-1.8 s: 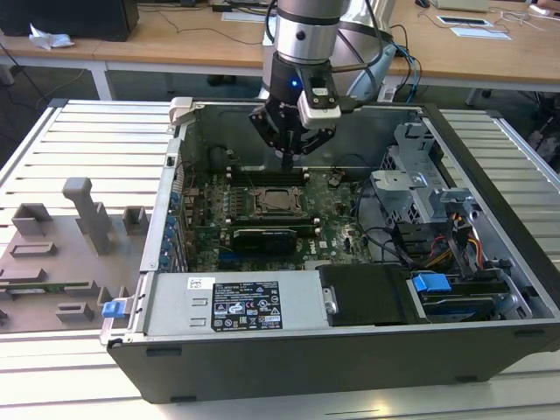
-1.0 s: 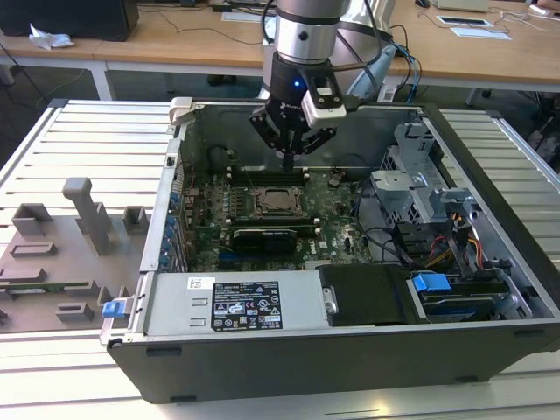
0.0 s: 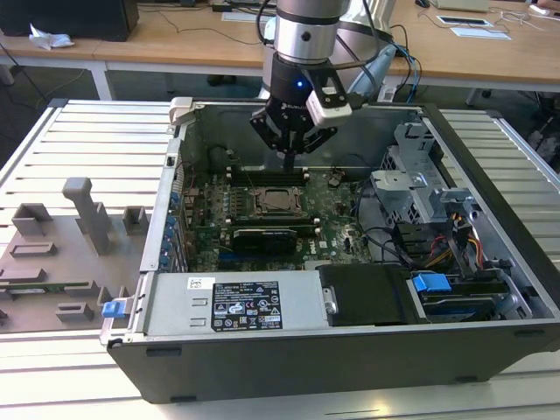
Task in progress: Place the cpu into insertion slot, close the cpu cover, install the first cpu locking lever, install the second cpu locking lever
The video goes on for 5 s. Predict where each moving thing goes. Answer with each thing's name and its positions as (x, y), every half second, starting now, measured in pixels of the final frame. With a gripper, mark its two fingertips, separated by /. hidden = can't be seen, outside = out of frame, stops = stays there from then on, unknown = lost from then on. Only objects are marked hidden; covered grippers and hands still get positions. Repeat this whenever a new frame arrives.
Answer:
gripper: (288, 172)/(287, 172) (288, 172)/(288, 172) (288, 168)/(287, 168) (288, 167)/(287, 167) (286, 167)/(286, 167) (274, 167)/(274, 167) (262, 167)/(262, 167) (248, 167)/(248, 167) (234, 169)/(234, 169) (227, 170)/(227, 170) (225, 172)/(225, 172)

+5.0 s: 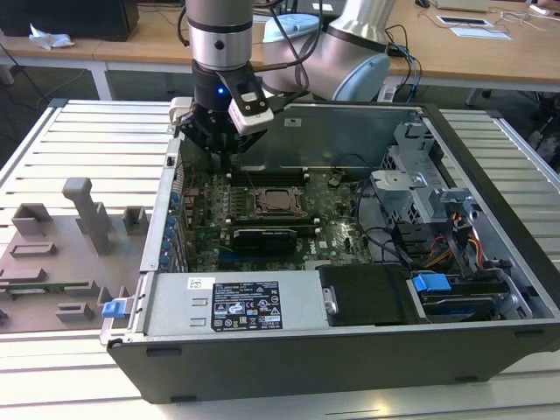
thin metal CPU locking lever: (249, 178) (249, 178) (249, 178) (249, 178) (250, 178) (252, 177) (262, 179) (272, 181) stops
gripper: (225, 172)/(225, 172) (224, 171)/(224, 171) (224, 167)/(224, 167) (227, 164)/(226, 164) (235, 163)/(235, 163) (242, 163)/(241, 163) (251, 163)/(251, 163) (262, 163)/(261, 163) (264, 164)/(264, 164) (264, 167)/(263, 167) (264, 172)/(263, 172)

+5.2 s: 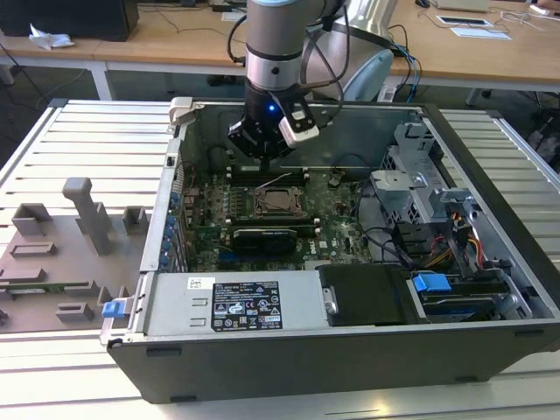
gripper: (264, 173)/(264, 173) (267, 177)/(267, 177) (271, 179)/(271, 179) (275, 181)/(275, 181) (281, 184)/(280, 184) (282, 186)/(281, 186) (282, 188)/(282, 188) (284, 188)/(283, 188) (284, 184)/(284, 184) (285, 187)/(284, 187) (285, 194)/(285, 194)

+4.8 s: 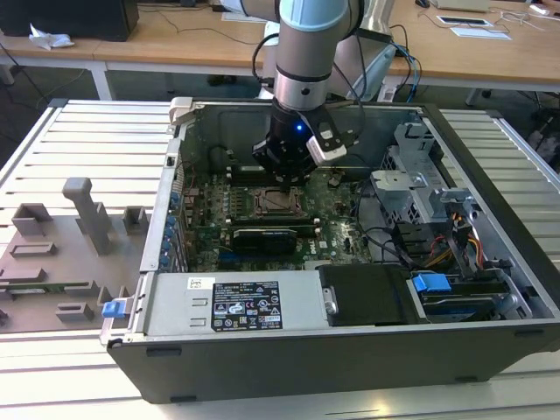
gripper: (285, 191)/(285, 191) (286, 197)/(285, 197) (286, 197)/(285, 197) (286, 194)/(286, 194) (286, 191)/(286, 191) (287, 189)/(286, 189) (287, 186)/(287, 186) (288, 181)/(287, 181) (288, 174)/(288, 174) stops

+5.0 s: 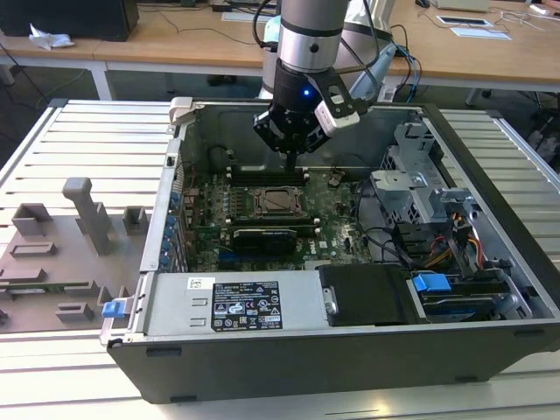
gripper: (289, 171)/(288, 171) (289, 171)/(288, 171) (289, 171)/(288, 171) (289, 172)/(289, 172) (289, 175)/(289, 175) (290, 181)/(290, 181) (291, 184)/(290, 184) (291, 188)/(291, 188) (291, 192)/(291, 192) (291, 195)/(290, 195) (290, 200)/(290, 200)

